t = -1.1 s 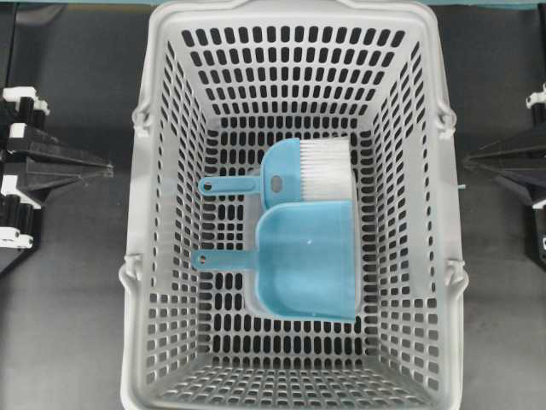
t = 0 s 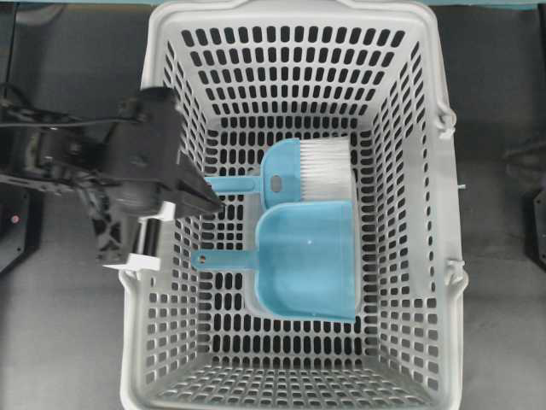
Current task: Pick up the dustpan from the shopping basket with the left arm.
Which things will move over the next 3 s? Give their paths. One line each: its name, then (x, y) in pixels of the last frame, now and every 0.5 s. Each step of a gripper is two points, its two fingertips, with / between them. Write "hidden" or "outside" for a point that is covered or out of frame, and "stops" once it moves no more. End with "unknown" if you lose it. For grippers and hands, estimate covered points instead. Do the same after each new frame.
blue dustpan: (292, 261) (292, 261) (292, 260) (303, 250) (313, 240) (316, 224) (313, 205)
left gripper: (224, 204)/(222, 211) (239, 171)/(227, 261) (244, 201)/(235, 283) (242, 212)/(235, 269) (240, 223)/(236, 254) (235, 215)/(233, 236) (229, 194)/(227, 216)
right gripper: (505, 153)/(508, 169) (505, 132)/(514, 192) (514, 133)/(522, 194) (512, 136)/(521, 195) stops

